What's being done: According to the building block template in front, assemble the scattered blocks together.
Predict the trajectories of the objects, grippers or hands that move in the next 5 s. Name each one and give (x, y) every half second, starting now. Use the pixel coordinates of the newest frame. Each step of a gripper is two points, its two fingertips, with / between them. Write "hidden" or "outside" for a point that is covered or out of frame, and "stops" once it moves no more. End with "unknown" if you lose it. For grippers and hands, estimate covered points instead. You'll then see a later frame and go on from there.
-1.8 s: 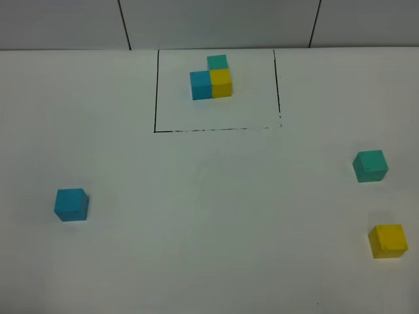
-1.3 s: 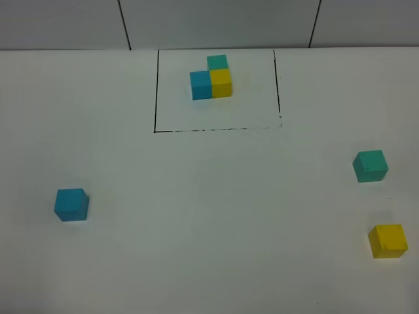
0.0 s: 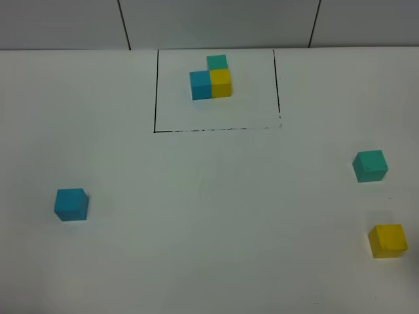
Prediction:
green cube: (371, 166) (371, 166) (371, 166) (371, 166) (370, 166) (331, 156) (269, 148) (245, 150) stops
right gripper: outside outside outside (341, 171)/(394, 165) (344, 176)/(391, 170) (321, 171)/(342, 154) (269, 163)/(272, 140) (248, 162)/(244, 139) (248, 163)/(245, 140) stops

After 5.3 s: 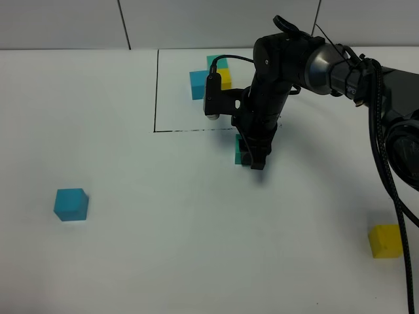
yellow cube: (388, 241) (388, 241) (388, 241) (388, 241) (388, 241) (388, 241) (382, 243) (352, 233) (306, 213) (260, 192) (248, 182)
right gripper: (247, 164)/(247, 140) (254, 167)/(258, 128) (289, 158)/(309, 118) (331, 197)/(358, 173) (373, 235)/(407, 229) (374, 251)/(418, 248) (365, 254)/(407, 252) (338, 244)/(371, 243) (291, 224)/(323, 223) (245, 203)/(275, 202) (233, 193)/(263, 192)

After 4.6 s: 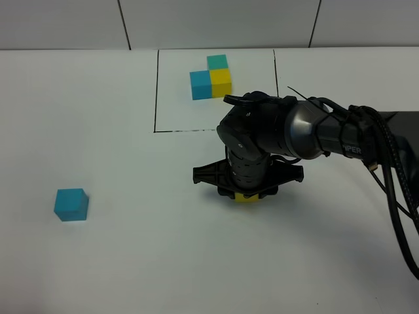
yellow cube: (247, 186) (248, 180) (246, 176) (244, 173) (245, 171) (246, 170) stops
right gripper: (232, 197)/(262, 196) (234, 191)/(263, 191) (232, 187)/(261, 187) (230, 185)/(258, 184) (232, 183)/(259, 183) (232, 182)/(260, 182) (233, 182)/(261, 181) (234, 181)/(262, 180) (222, 173)/(278, 169) (242, 165)/(306, 158) (313, 165)/(366, 160)

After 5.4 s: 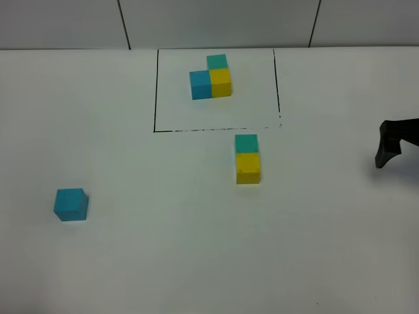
right gripper: (378, 167)/(418, 164) (396, 174)/(418, 172) outside outside outside outside outside outside outside outside outside

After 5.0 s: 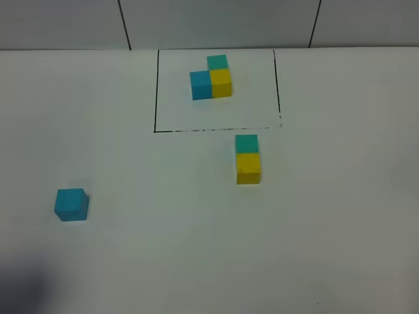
blue cube: (71, 205) (71, 205) (71, 205) (71, 205) (71, 205) (76, 198) (105, 170) (171, 165) (195, 167) (200, 167) (206, 168)
left gripper: outside (2, 214)/(33, 210) (15, 204)/(69, 200) (36, 205)/(89, 202) (44, 217)/(94, 213) (60, 208)/(89, 209) (95, 165)/(108, 183) (163, 155)/(161, 179) (190, 157)/(187, 179) (198, 157)/(195, 179) (206, 158)/(202, 179)

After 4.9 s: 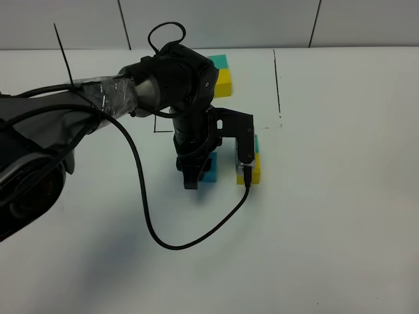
blue cube: (205, 167) (210, 168) (215, 169) (220, 170) (221, 169) (223, 169) stops
left gripper: (206, 158)/(202, 179) (210, 159)/(206, 180) (215, 159)/(211, 181) (220, 160)/(215, 182) (221, 160)/(216, 182) (222, 159)/(218, 181) stops

